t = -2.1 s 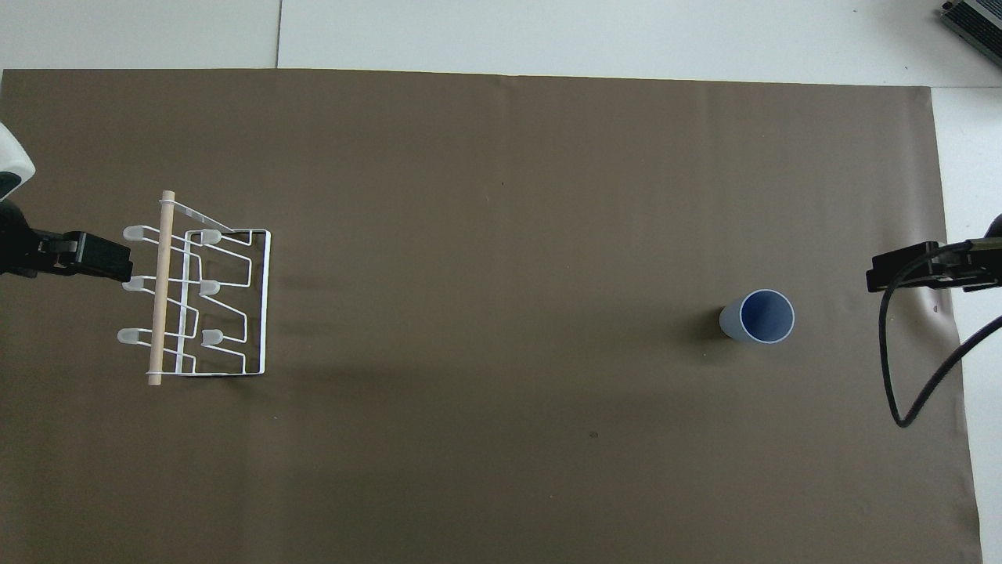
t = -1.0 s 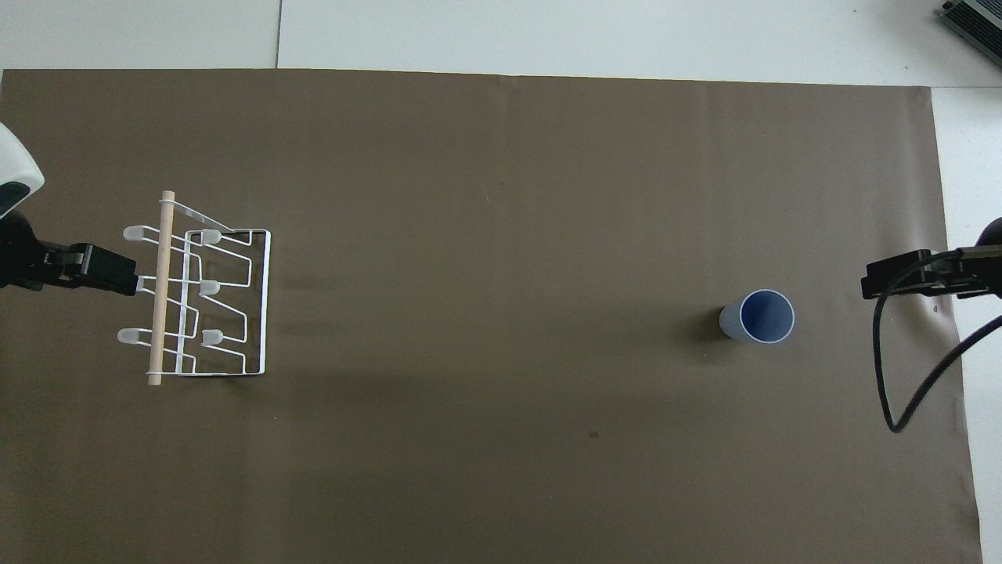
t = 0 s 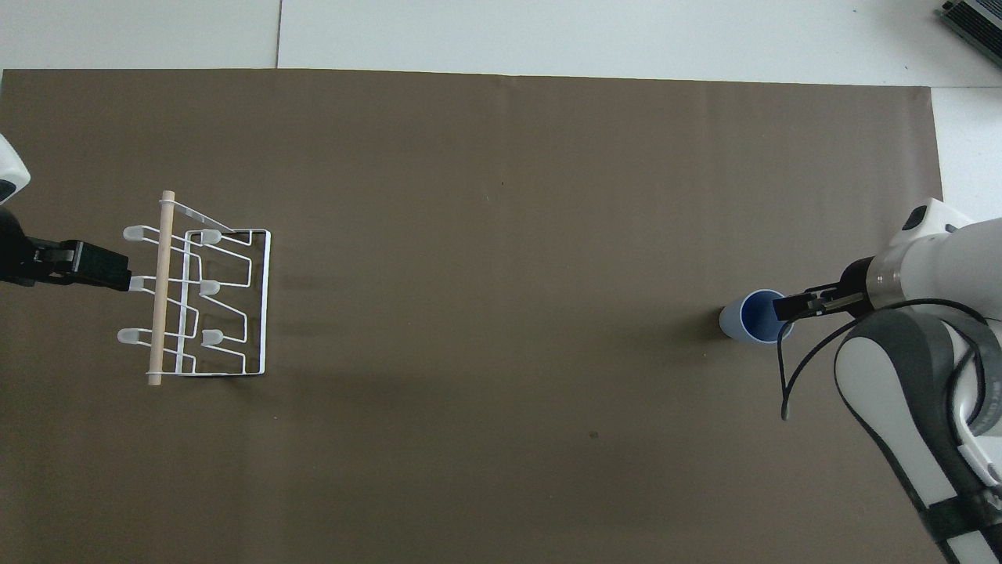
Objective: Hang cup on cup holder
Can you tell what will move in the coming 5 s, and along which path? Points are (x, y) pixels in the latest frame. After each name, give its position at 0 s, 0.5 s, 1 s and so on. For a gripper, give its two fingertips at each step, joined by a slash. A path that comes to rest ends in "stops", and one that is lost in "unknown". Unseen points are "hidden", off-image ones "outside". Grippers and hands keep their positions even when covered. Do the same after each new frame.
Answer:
blue plastic cup: (758, 316) (758, 316) (758, 316) (757, 316) (755, 307) (736, 280) (682, 251) (620, 240) (547, 245) (491, 250) (462, 252)
robot's left gripper: (120, 279)/(31, 275) (120, 279)/(30, 275) (120, 279)/(30, 275) (119, 279)/(30, 275) (119, 279)/(30, 275) (124, 275)/(34, 270) (124, 272)/(35, 267) (151, 268)/(73, 240) (270, 277)/(217, 217) (393, 303)/(353, 228) (431, 315)/(397, 234)
robot's right gripper: (842, 291)/(781, 305) (828, 289)/(774, 304) (819, 293)/(767, 308) (797, 300)/(776, 306) (786, 302)/(784, 303) (773, 273)/(771, 273) (715, 250)/(713, 250) (657, 246)/(656, 246) (574, 262)/(573, 261) (513, 264)/(513, 263) (498, 270)/(497, 268)

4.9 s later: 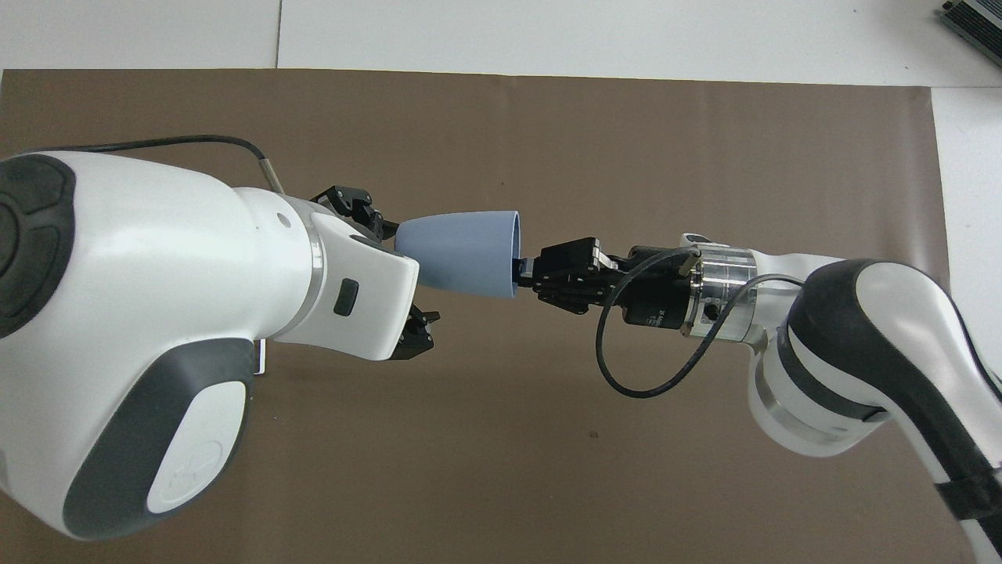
blue plastic cup: (460, 252) (473, 252) (474, 253) (467, 264) (470, 262) (472, 262) (474, 263) (475, 264) (460, 272) (385, 288) hidden
robot's left gripper: (427, 313)/(392, 234) (441, 317)/(411, 234) (443, 309)/(414, 224) (448, 303)/(422, 218) (464, 299)/(436, 214) (490, 304)/(461, 221) (490, 304)/(462, 223) (492, 299)/(464, 227) (481, 308)/(454, 238) (370, 330)/(344, 266) (235, 335)/(208, 271)
robot's right gripper: (497, 270)/(497, 268) (508, 269)/(508, 268) (509, 271)/(509, 269) (500, 281)/(499, 279) (505, 277)/(505, 275) (505, 278)/(504, 277) (506, 278)/(506, 277) (511, 287)/(507, 268) (589, 284)/(569, 256) (697, 272)/(647, 266) (781, 262)/(715, 268)

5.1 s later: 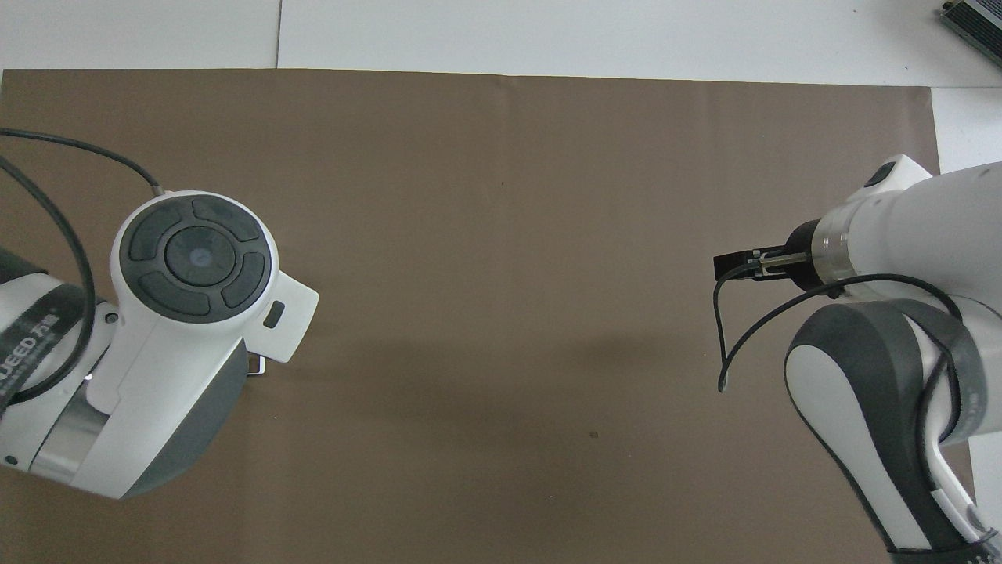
blue plastic cup: hidden hidden hidden (171, 217) (177, 216) (174, 219) hidden hidden (227, 249) stops
robot's left gripper: (205, 329)/(179, 265) (153, 294)/(136, 231) (150, 256)/(147, 193) (179, 240)/(189, 182) (180, 240)/(192, 183) (174, 245)/(187, 189) (176, 249)/(191, 185) (176, 251)/(187, 184) (169, 257)/(136, 187) (207, 272)/(133, 233) (199, 280)/(114, 261)
robot's right gripper: (793, 263)/(725, 268) (902, 262)/(817, 261) (953, 280)/(863, 273) (940, 284)/(851, 278) (939, 285)/(850, 278) (935, 284)/(846, 279) (952, 284)/(863, 277) (947, 286)/(859, 279) (956, 288)/(866, 281) (980, 289)/(886, 281) (978, 290)/(885, 282)

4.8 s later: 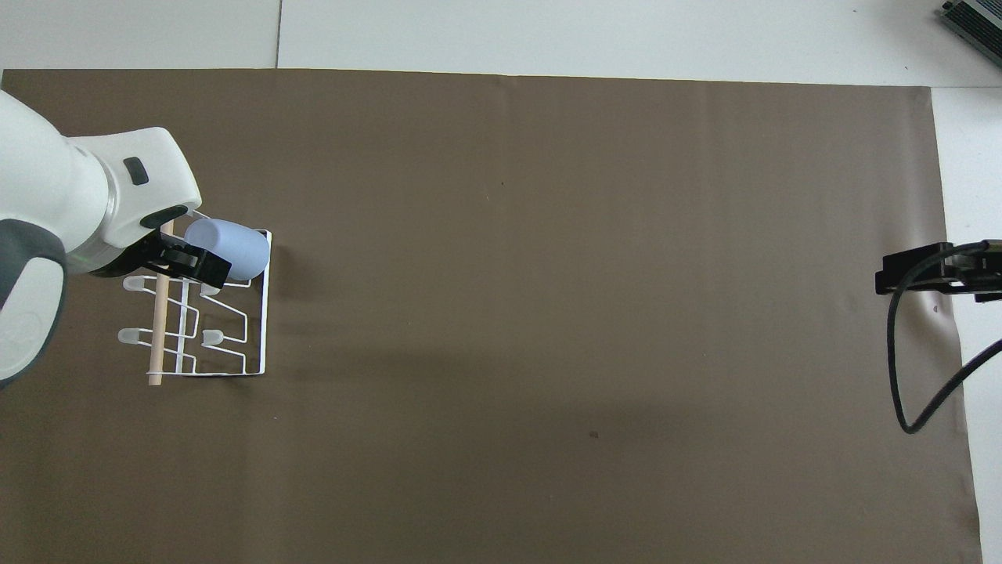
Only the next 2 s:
robot's left gripper: (209, 273)/(125, 248) (186, 280)/(100, 264) (178, 279)/(92, 266) (153, 275)/(65, 266) (97, 265)/(7, 261)

